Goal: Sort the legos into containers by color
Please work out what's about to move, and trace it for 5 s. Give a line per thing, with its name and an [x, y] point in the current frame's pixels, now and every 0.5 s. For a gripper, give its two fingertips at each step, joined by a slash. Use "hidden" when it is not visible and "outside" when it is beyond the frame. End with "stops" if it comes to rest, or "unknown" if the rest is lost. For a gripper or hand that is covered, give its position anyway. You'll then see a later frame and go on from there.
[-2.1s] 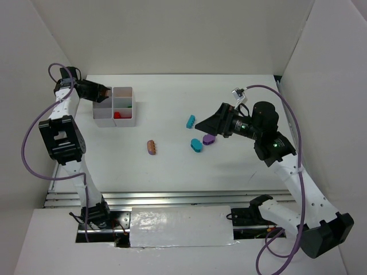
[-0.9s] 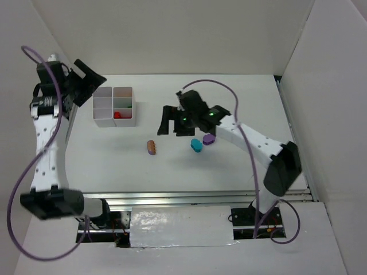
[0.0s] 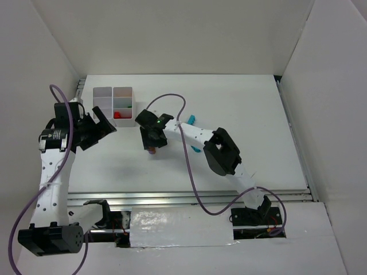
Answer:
flat brown lego plate: [151, 147] [141, 146] [140, 146] [143, 147] [149, 148] hidden hidden hidden hidden hidden hidden
purple lego with orange pattern: [151, 148] [141, 147] [140, 147] [143, 148] [155, 151] [167, 152] hidden hidden hidden hidden hidden
robot's left gripper: [98, 140]/[115, 129] [100, 138]/[117, 127] [98, 139]/[115, 128] [97, 137]/[114, 126] [102, 139]/[118, 128] [142, 138]/[155, 130] [175, 142]/[184, 135] [183, 141]/[190, 135] [194, 137]/[197, 133] [196, 138]/[199, 135] [191, 133]/[194, 131]
robot's right gripper: [148, 149]/[159, 147] [158, 153]/[158, 153] [139, 146]/[153, 144] [132, 142]/[146, 142] [150, 152]/[158, 151] [161, 139]/[168, 137] [175, 140]/[183, 137] [181, 138]/[189, 135] [185, 134]/[192, 130] [179, 137]/[191, 129] [180, 142]/[195, 132]

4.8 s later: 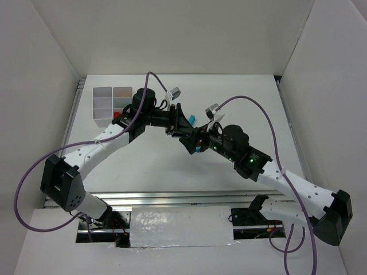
flat brown lego plate: hidden [186, 132] [180, 138] [178, 141] [180, 139] [181, 136] [181, 134] [184, 129] [184, 130] [186, 132] [186, 133]
purple lego with orange pattern: hidden [183, 132] [179, 140] [177, 142] [179, 140] [180, 136] [180, 134] [182, 129] [183, 130] [184, 133] [185, 135]
robot's left gripper: [194, 135]/[197, 133] [186, 126]/[189, 125] [184, 131]/[183, 133] [184, 133]/[183, 135] [186, 131]/[185, 133] [187, 126]/[187, 128] [186, 121]/[186, 125] [183, 121]/[182, 125] [187, 125]/[187, 127] [188, 127]/[188, 130] [189, 128]/[188, 131]
robot's right gripper: [180, 138]/[194, 130] [182, 147]/[193, 136] [186, 139]/[192, 132] [180, 139]/[180, 135] [179, 137]/[180, 134] [179, 141]/[179, 138] [179, 141]/[179, 139] [181, 139]/[181, 136] [181, 139]/[181, 136] [183, 137]/[184, 133] [185, 138]/[186, 135]

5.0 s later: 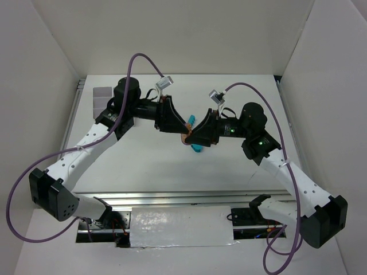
flat brown lego plate: [186, 133] [185, 137] [185, 133] [186, 131] [198, 125] [202, 126] [199, 131] [196, 131] [195, 131] stops
purple lego with orange pattern: [185, 135] [184, 138] [184, 134] [184, 132] [155, 120] [116, 103] [98, 101] [100, 99] [104, 102] [105, 104] hidden
robot's left gripper: [189, 128]/[188, 131] [187, 131]/[187, 133] [188, 127]/[188, 129] [187, 126]/[186, 128] [171, 114]/[171, 117] [98, 101]/[104, 97] [88, 99]/[93, 95] [91, 96]/[95, 91] [96, 100]/[100, 96] [96, 103]/[102, 97] [92, 102]/[102, 91]
robot's right gripper: [185, 138]/[186, 135] [188, 136]/[189, 131] [186, 136]/[187, 131] [188, 134]/[188, 131] [196, 128]/[197, 125] [201, 130]/[203, 128] [197, 135]/[199, 132] [195, 134]/[196, 132] stops

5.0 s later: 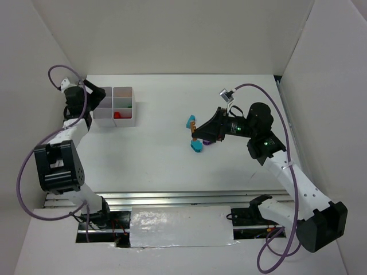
flat brown lego plate: [193, 131] [187, 125] [183, 130] [182, 133] [159, 111] [111, 85] [89, 89] hidden [102, 93] hidden hidden
robot's left gripper: [92, 101]/[103, 89] [164, 99]/[169, 102] [184, 122]/[181, 126] [187, 126]/[186, 127] [180, 108]/[181, 110] [91, 75]/[98, 72] [83, 82]/[89, 77] [88, 84]/[93, 80] [94, 89]/[99, 85] [92, 91]/[102, 83] [87, 74]/[100, 63]
robot's right gripper: [192, 133]/[193, 131] [185, 127]/[186, 126] [182, 132]/[181, 130] [181, 135]/[180, 132] [180, 134]/[181, 128] [190, 145]/[195, 139] [197, 154]/[201, 145] [194, 154]/[198, 147] [193, 154]/[197, 147] [191, 154]/[195, 146] [188, 136]/[200, 137]

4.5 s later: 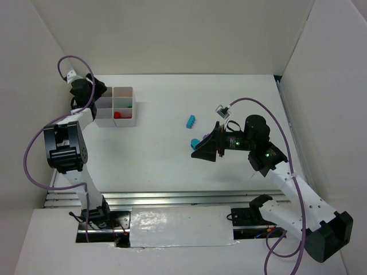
rounded purple lego: [209, 139] [209, 139] [209, 139] [207, 138] [199, 134] [189, 129] [174, 121] [160, 114] [142, 106] [107, 99] [102, 95]
robot's left gripper: [92, 92]/[102, 83] [86, 71]/[100, 60] [123, 116]/[142, 111] [115, 129]/[135, 125] [118, 131]/[138, 129] [146, 127]/[160, 121] [163, 134]/[174, 124] [173, 138]/[178, 134] [138, 104]/[144, 100] [93, 99]/[97, 93] [95, 94]/[98, 88]
robot's right gripper: [191, 154]/[195, 146] [188, 134]/[202, 136] [206, 125]/[223, 136] [205, 132]/[218, 141] [207, 139]/[215, 144] [185, 129]/[194, 129] [169, 143]/[175, 136] [169, 142]/[174, 135] [178, 147]/[189, 136] [193, 150]/[206, 138] [197, 154]/[210, 142]

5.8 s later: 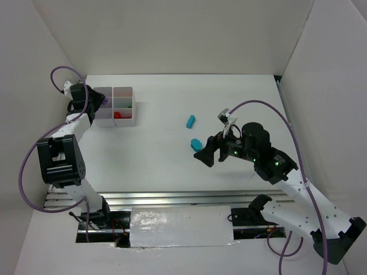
rounded teal lego: [196, 146] [196, 146] [196, 146] [196, 146] [196, 146] [183, 143] [174, 141] [173, 139] [139, 119] [116, 112] [103, 108]
robot's left gripper: [97, 101]/[102, 94] [94, 104]/[101, 93] [98, 98]/[109, 85] [102, 112]/[119, 102] [106, 131]/[124, 124] [124, 132]/[138, 124] [166, 134]/[175, 125] [174, 138]/[179, 134] [137, 117]/[142, 112] [100, 117]/[104, 111] [97, 110]/[100, 103]
robot's right gripper: [194, 154]/[208, 143] [194, 154]/[208, 143] [192, 149]/[208, 141] [189, 145]/[204, 142] [192, 149]/[204, 146] [184, 154]/[192, 152] [172, 147]/[178, 143] [172, 144]/[179, 139] [175, 145]/[189, 138] [182, 148]/[195, 140] [184, 153]/[197, 144]

